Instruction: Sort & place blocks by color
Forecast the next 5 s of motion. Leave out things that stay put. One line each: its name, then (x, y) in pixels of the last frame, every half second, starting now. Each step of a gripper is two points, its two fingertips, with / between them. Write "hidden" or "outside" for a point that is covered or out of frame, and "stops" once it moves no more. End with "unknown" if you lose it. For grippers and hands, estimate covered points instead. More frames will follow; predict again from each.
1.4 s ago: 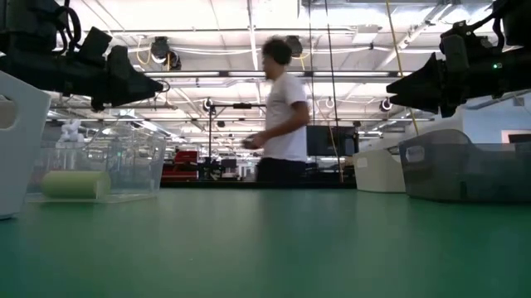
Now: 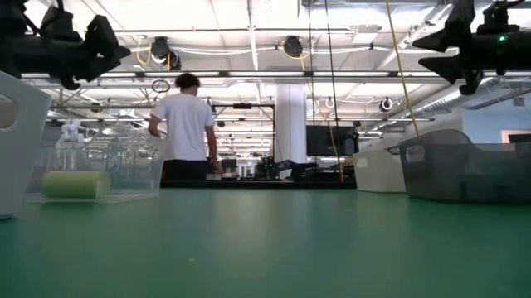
robot's left gripper: (125, 61)/(133, 52) (98, 59)/(109, 51) (80, 46)/(91, 37) stops
robot's right gripper: (415, 47)/(421, 62) (427, 61)/(440, 71) (435, 69)/(450, 78) stops

